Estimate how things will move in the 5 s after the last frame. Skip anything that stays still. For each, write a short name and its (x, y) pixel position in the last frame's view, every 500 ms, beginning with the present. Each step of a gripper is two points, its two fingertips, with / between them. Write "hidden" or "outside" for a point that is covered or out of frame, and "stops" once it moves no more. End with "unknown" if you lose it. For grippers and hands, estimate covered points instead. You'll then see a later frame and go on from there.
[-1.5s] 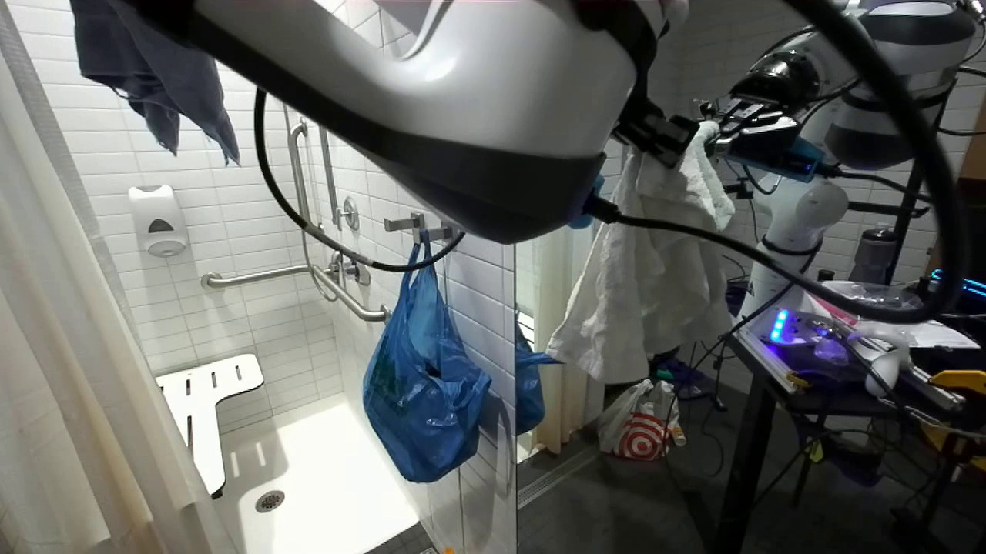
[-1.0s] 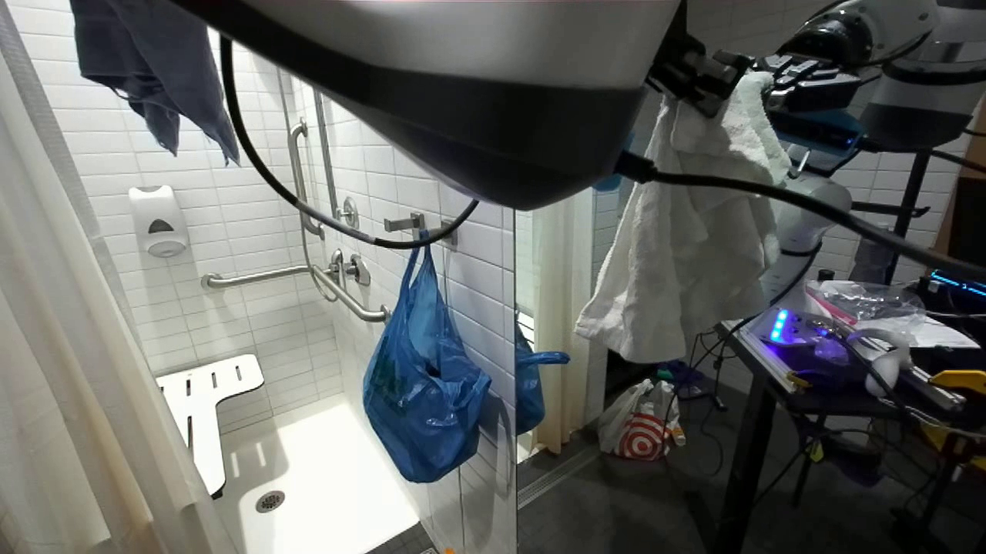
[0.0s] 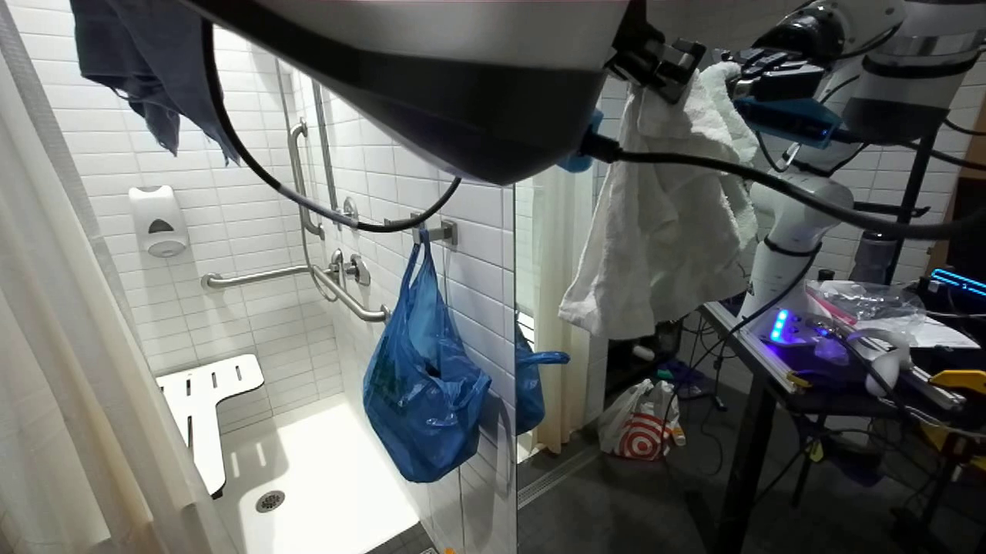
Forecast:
white towel: (655, 225) (636, 223) (617, 221) (598, 226) (580, 244) (564, 269) (551, 308) (542, 337) (558, 310) (586, 247) (616, 174)
gripper: (678, 93)/(673, 92) (641, 119)/(637, 118) (631, 113)/(627, 112) (630, 115)/(627, 114) (614, 132)/(611, 130) (588, 186)/(585, 184) (571, 259)/(568, 258) (574, 277)/(572, 275) (590, 240)/(587, 238) (623, 157)/(620, 155) (658, 45)/(654, 43)

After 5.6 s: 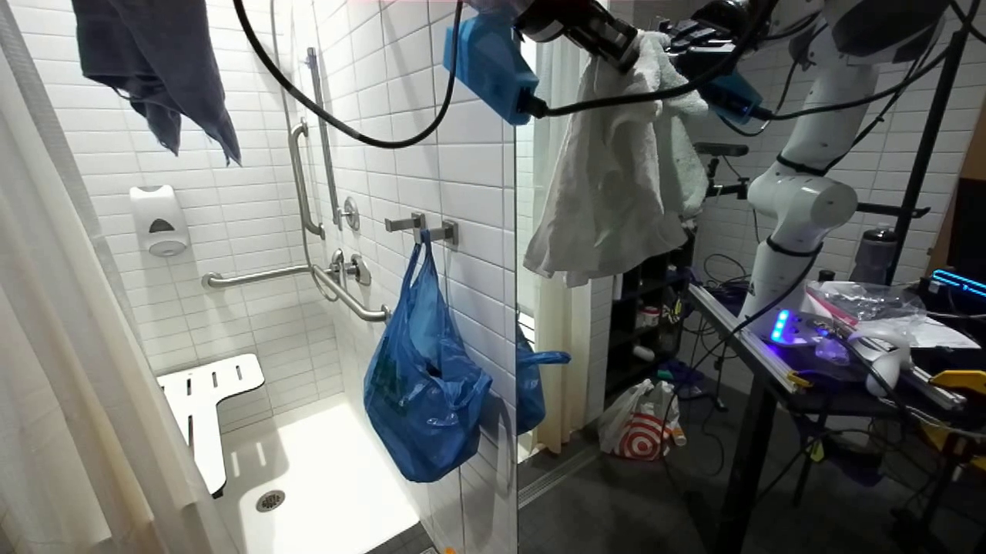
white towel: (602, 177) (585, 202) (556, 257) (527, 328) (541, 299) (558, 263) (575, 228) (574, 197) (574, 167) (573, 138) (566, 138)
gripper: (629, 65)/(626, 63) (613, 100)/(610, 98) (582, 171)/(579, 170) (554, 271)/(552, 269) (565, 278)/(563, 276) (588, 238)/(586, 236) (609, 134)/(606, 132) (613, 44)/(610, 43) (605, 27)/(602, 26) stops

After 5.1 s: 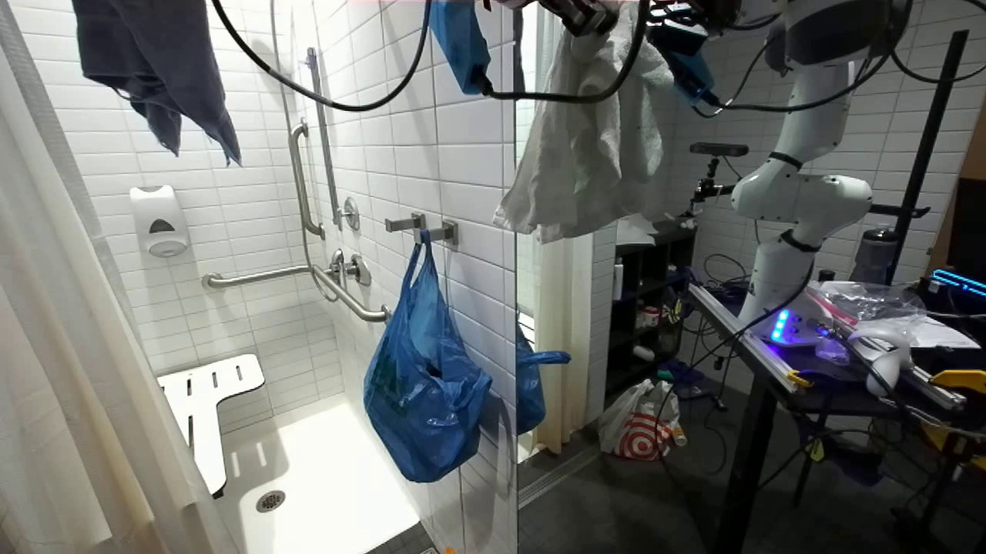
white towel: (565, 138) (564, 142) (560, 159) (549, 206) (538, 268) (526, 329) (524, 324) (525, 301) (541, 257) (570, 165) (569, 98)
gripper: (609, 26)/(607, 23) (611, 31)/(608, 28) (609, 47)/(607, 45) (591, 123)/(590, 121) (569, 237)/(568, 234) (558, 294)/(557, 292) (555, 289)/(555, 287) (559, 257)/(559, 254) (579, 195)/(579, 193) (632, 60)/(632, 57) outside

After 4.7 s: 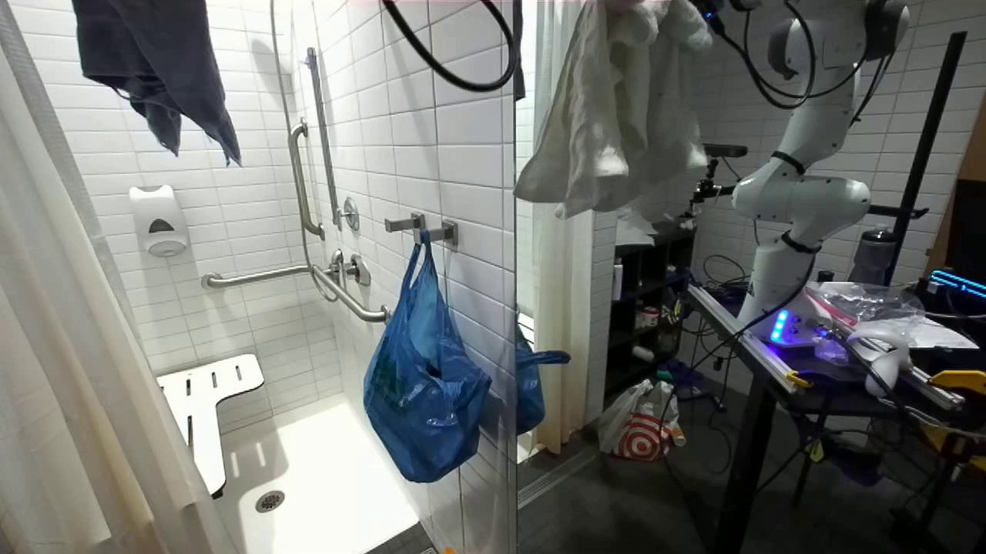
white towel: (582, 114) (557, 83) (532, 53) (508, 25) (499, 33) (494, 49) (487, 74) (479, 136) (481, 186) (482, 202) (491, 177)
gripper: outside outside outside outside outside outside outside (523, 53)/(523, 51) (518, 127)/(518, 125) (516, 141)/(516, 139) (519, 118)/(519, 116)

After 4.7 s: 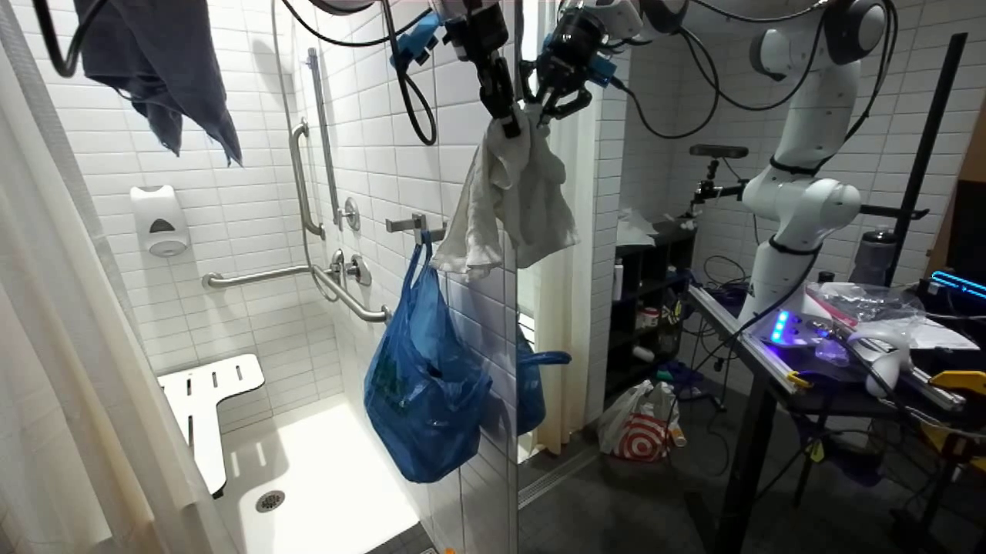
white towel: (482, 202) (498, 155) (514, 108) (535, 109) (558, 117) (556, 144) (549, 181) (538, 216) (547, 197) (544, 141) (546, 129)
gripper: (515, 138)/(516, 136) (530, 78)/(530, 76) outside outside outside (596, 41)/(596, 40) (582, 98)/(582, 97) (572, 137)/(572, 137) (576, 116)/(575, 115) (582, 50)/(582, 48) (585, 37)/(585, 34)

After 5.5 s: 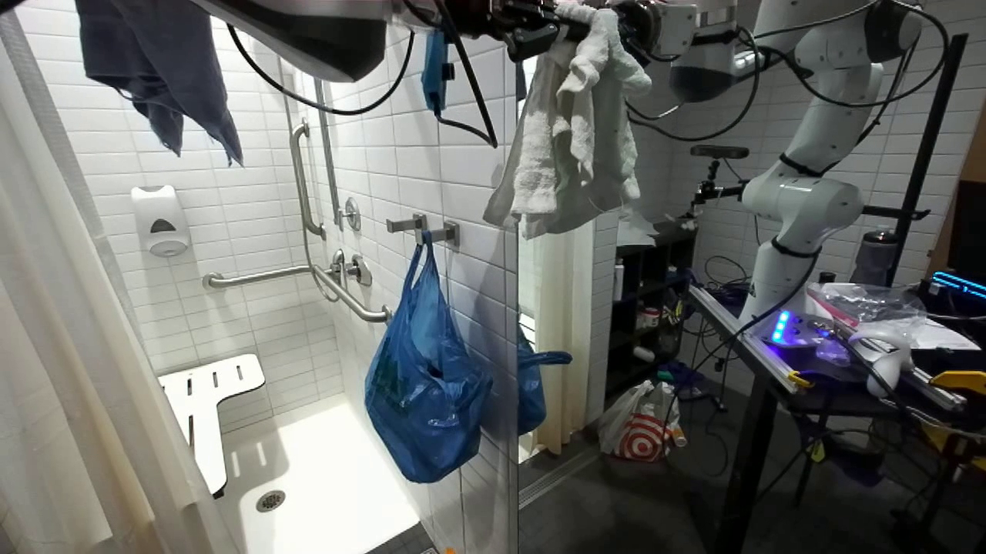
white towel: (549, 128) (562, 81) (577, 43) (577, 48) (565, 71) (554, 94) (542, 146) (529, 205) (507, 263) (502, 268) (503, 253)
gripper: (588, 32)/(588, 29) outside outside outside outside outside (562, 71)/(561, 69) (553, 126)/(551, 124) (537, 193)/(535, 191) (531, 208)/(529, 206) (533, 185)/(531, 183)

